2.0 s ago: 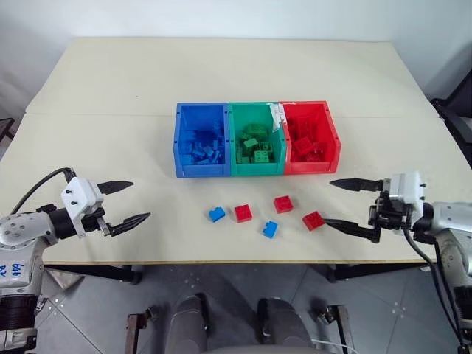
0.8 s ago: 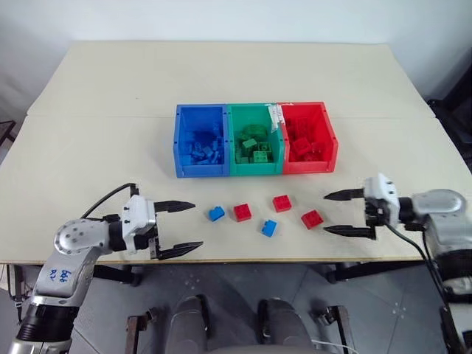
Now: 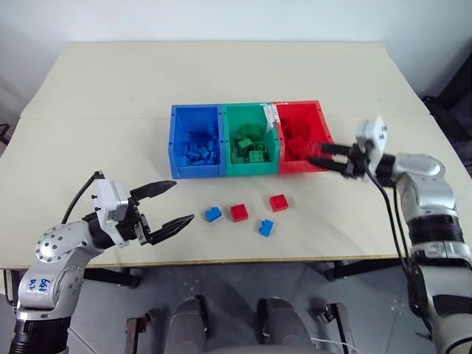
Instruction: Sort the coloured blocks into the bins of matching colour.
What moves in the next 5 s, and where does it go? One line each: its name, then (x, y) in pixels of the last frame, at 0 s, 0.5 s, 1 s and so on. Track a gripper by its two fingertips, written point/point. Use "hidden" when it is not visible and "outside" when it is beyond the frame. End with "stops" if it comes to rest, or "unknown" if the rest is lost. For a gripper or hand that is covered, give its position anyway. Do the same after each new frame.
red block: (314, 150) (310, 128) (305, 130) (300, 129) (296, 129) (295, 128) (294, 128) (298, 128) (292, 128) (295, 129) (296, 129)
red block: (278, 203) (280, 203) (282, 204) (278, 204) (274, 204) (280, 188) (295, 151) (309, 135) (303, 134) (307, 135) (308, 136)
left gripper: (177, 182)/(195, 215) (191, 186)/(204, 221) (209, 192)/(216, 228) (195, 196)/(205, 231) (179, 200)/(192, 235) (179, 197)/(193, 231) (190, 186)/(205, 219) (189, 185)/(204, 217) (192, 192)/(202, 229) (174, 206)/(187, 240) (171, 209)/(185, 242)
right gripper: (313, 146)/(307, 159) (340, 158)/(328, 178) (371, 201)/(356, 231) (341, 203)/(331, 228) (294, 199)/(288, 217) (286, 178)/(278, 195) (314, 133)/(294, 150) (333, 161)/(319, 190) (334, 190)/(328, 225) (270, 207)/(268, 239) (260, 214)/(258, 241)

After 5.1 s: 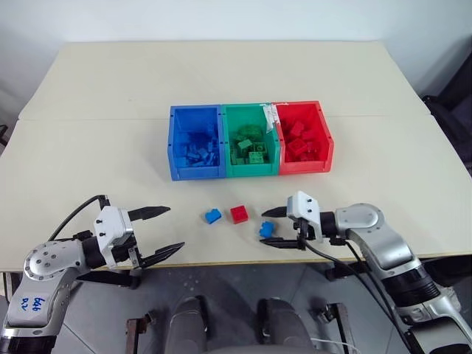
red block: (296, 129) (295, 128) (294, 128) hidden hidden hidden (300, 129) (305, 131) (311, 130) (310, 130) (305, 129)
red block: (308, 136) (305, 135) (305, 135) hidden hidden hidden (311, 137) (316, 138) (322, 138) (320, 137) (314, 136)
red block: (239, 214) (237, 215) (236, 215) (236, 215) (238, 215) (239, 214) (242, 212) (261, 191) (307, 135) (307, 154) (307, 155)
blue block: (266, 229) (244, 199) (217, 163) (196, 135) (198, 135) (200, 135) (203, 135) (207, 136) (210, 135) (209, 134) hidden
blue block: (212, 216) (211, 217) (210, 217) (209, 218) (212, 217) (214, 216) (216, 215) hidden (224, 215) (222, 216) (219, 216)
left gripper: (171, 209)/(185, 243) (166, 203)/(183, 234) (159, 195)/(180, 224) (153, 190)/(176, 216) (181, 193)/(201, 221) (210, 197)/(226, 226) (236, 199)/(247, 227) (259, 183)/(267, 198) (307, 120)/(319, 138) (292, 123)/(309, 152) (217, 161)/(228, 197)
right gripper: (261, 215)/(259, 240) (253, 189)/(248, 213) (239, 154)/(229, 183) (243, 136)/(232, 171) (276, 163)/(267, 200) (310, 190)/(302, 230) (336, 212)/(330, 252) (345, 204)/(331, 240) (381, 178)/(349, 201) (367, 178)/(337, 203) (324, 190)/(311, 226)

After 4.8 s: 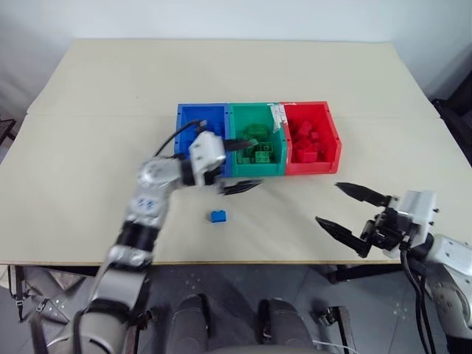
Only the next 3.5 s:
blue block: (218, 216) (219, 215) (216, 215) (216, 216) (211, 175) (204, 125) (206, 137) (208, 137)
left gripper: (255, 143)/(263, 181) (160, 189)/(176, 221) (187, 199)/(199, 231) (217, 208)/(222, 225) (212, 170)/(219, 180) (199, 119)/(212, 126) (153, 141)/(173, 163) (121, 167)/(144, 193)
right gripper: (335, 184)/(316, 217) (308, 200)/(305, 239) (314, 209)/(314, 248) (319, 214)/(316, 253) (328, 191)/(315, 226) (337, 161)/(315, 192) (330, 176)/(314, 210) (325, 183)/(315, 218)

